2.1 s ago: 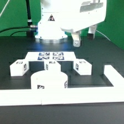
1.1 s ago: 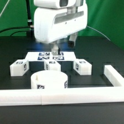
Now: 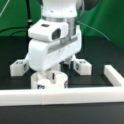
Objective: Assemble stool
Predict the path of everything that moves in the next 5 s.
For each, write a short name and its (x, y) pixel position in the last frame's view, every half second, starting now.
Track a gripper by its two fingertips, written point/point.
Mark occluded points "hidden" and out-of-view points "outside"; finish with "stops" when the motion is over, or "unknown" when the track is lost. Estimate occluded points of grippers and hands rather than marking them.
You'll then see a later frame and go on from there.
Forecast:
round white stool seat: (49, 81) (49, 82) (48, 82) (66, 82) (83, 82) (91, 82) (98, 82) stops
gripper: (51, 78)/(64, 70) (55, 76)/(60, 73) (57, 75)/(58, 74) (70, 73)/(71, 73) (86, 73)/(86, 72) (96, 74)/(96, 74) (98, 75)/(98, 75) (97, 78)/(98, 72) (97, 80)/(99, 70) (93, 74)/(96, 64) (89, 66)/(98, 59)

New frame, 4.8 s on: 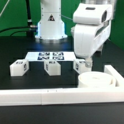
white stool leg with tags: (83, 67) (83, 67) (83, 67) (83, 67) (83, 67) (83, 67) (83, 67) (82, 67) (82, 67) (86, 58) (92, 52)
gripper: (90, 66)/(96, 58) (88, 66)/(101, 59) (84, 63)/(104, 59) (79, 61)/(99, 58) (80, 61)/(100, 58) (76, 65)/(96, 61) (74, 67)/(93, 65) (78, 67)/(90, 66) (79, 67)/(89, 66) (82, 49)/(92, 47) (87, 49)/(97, 47)

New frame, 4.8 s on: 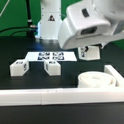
white stool leg with tags: (89, 52) (96, 53) (103, 53) (106, 54) (103, 54) (104, 54) (103, 59) (106, 63) (103, 65) (105, 67) (106, 69)
gripper: (86, 50)/(96, 48) (94, 29)/(104, 27) (96, 30)/(107, 28) (97, 42)/(109, 41) (95, 39)/(106, 39) (96, 39)/(107, 39) (97, 46)/(107, 46) (100, 51)/(110, 51) (96, 52)/(106, 52) (95, 56)/(105, 56) (99, 57)/(110, 57)

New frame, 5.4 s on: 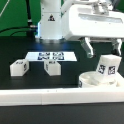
round white stool seat: (98, 82) (98, 82) (98, 82) (98, 82) (98, 82) (97, 82) (95, 82) (92, 82) (92, 82) (93, 82) (94, 82)
white stool leg with tags: (107, 70) (107, 70) (107, 70) (107, 70) (107, 70) (107, 70) (104, 71) (101, 71) (101, 71) (101, 71) (103, 71)
gripper: (94, 57)/(114, 57) (97, 56)/(117, 56) (100, 58)/(122, 55) (102, 57)/(123, 52) (101, 59)/(118, 53) (110, 60)/(116, 53) (122, 62)/(110, 56) (122, 60)/(106, 54) (111, 61)/(98, 54) (108, 67)/(98, 60) (106, 65)/(100, 61)

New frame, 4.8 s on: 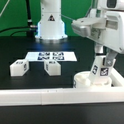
round white stool seat: (93, 82) (96, 82) (98, 82) stops
white stool leg with tags: (102, 71) (105, 71) (108, 72) (109, 72) (110, 73) (109, 73) (108, 72) (106, 71) stops
gripper: (106, 65)/(99, 61) (105, 66)/(103, 62) (105, 67)/(113, 63) (104, 66)/(115, 64) (102, 66)/(117, 66) (102, 64)/(114, 67) (104, 63)/(112, 67) (109, 62)/(110, 66) (106, 58)/(116, 64) (101, 56)/(123, 58) (98, 55)/outside

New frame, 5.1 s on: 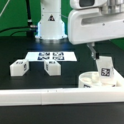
round white stool seat: (98, 82) (98, 82) (98, 82) (98, 82) (98, 81) (98, 81) (98, 81) (97, 80) (97, 80) (96, 75) (96, 77)
white stool leg with tags: (106, 71) (106, 71) (106, 71) (106, 71) (107, 71) (108, 71) (108, 71) (111, 70) (113, 70) (114, 68) (114, 70)
gripper: (98, 57)/outside (99, 61)/(118, 55) (105, 73)/(110, 64) (104, 71)/(110, 67) (102, 70)/(114, 68) (101, 69)/(115, 69) (102, 68)/(115, 69) (109, 65)/(112, 70) (113, 65)/(113, 70) (119, 64)/(115, 69) (119, 66)/(115, 70)

